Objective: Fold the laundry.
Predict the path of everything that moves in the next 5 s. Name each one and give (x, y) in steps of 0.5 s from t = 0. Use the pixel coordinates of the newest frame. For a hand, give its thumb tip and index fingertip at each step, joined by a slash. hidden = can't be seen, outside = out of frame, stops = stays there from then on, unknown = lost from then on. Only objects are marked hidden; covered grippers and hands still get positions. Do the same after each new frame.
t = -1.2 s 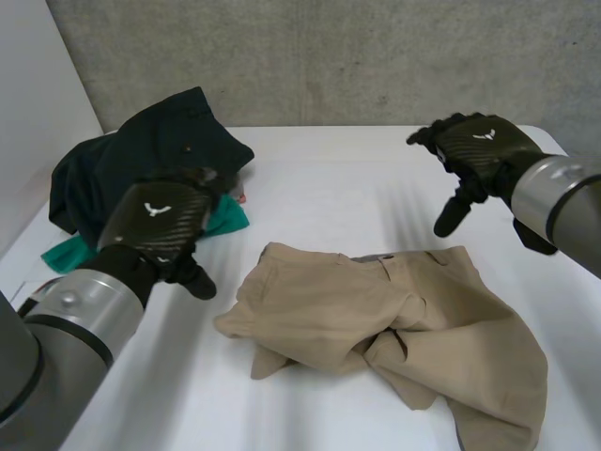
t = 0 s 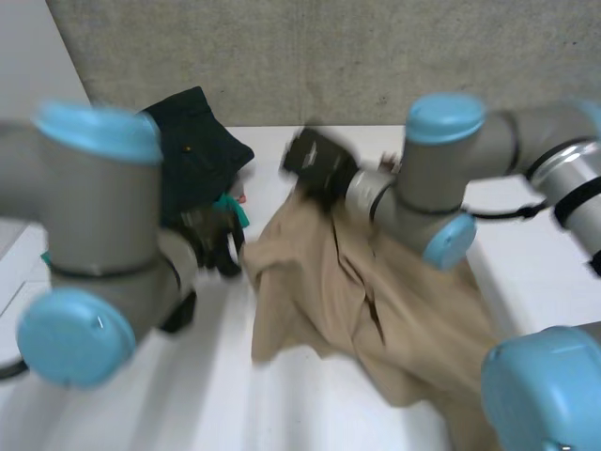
khaki shorts: (371, 310) (378, 161) (395, 181) (349, 185) (311, 215) (299, 224) (296, 223) (311, 233) (338, 249) (334, 245) (324, 235)
black garment: (146, 179) (146, 179) (146, 179) (146, 179) (146, 179) (146, 179) (146, 179) (146, 179) (116, 169) (76, 159) (89, 169)
green garment: (155, 233) (155, 233) (155, 233) (155, 233) (155, 233) hidden hidden hidden (136, 229) (107, 223) (105, 225)
grey garment: (216, 180) (216, 180) hidden hidden hidden hidden hidden hidden (195, 174) (166, 167) (173, 172)
orange garment: (237, 197) (237, 197) hidden hidden hidden hidden hidden hidden (216, 194) (187, 192) (192, 197)
left robot hand: (233, 272)/(241, 238) (227, 168)/(241, 110) (291, 232)/(290, 163) (263, 151)/(262, 121) (256, 184)/(256, 131) (219, 208)/(229, 126) (187, 262)/(206, 190) (174, 252)/(196, 203) (147, 203)/(172, 165) (129, 225)/(147, 177) (176, 296)/(209, 222)
right robot hand: (319, 205)/(296, 183) (425, 62)/(414, 38) (429, 76)/(418, 50) (465, 74)/(460, 46) (422, 124)/(414, 69) (395, 181)/(382, 101) (384, 241)/(370, 193) (402, 257)/(392, 237) (447, 267)/(436, 247) (435, 236)/(425, 216) (411, 158)/(406, 137)

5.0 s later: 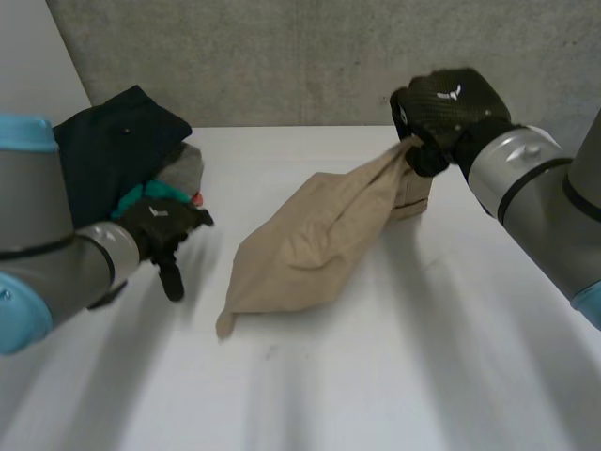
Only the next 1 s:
khaki shorts: (324, 235) (343, 225) (305, 155)
left robot hand: (176, 296)/(209, 222) (244, 295)/(253, 260) (161, 92)/(169, 52)
right robot hand: (411, 158)/(406, 137) (404, 139)/(402, 117) (490, 94)/(477, 66)

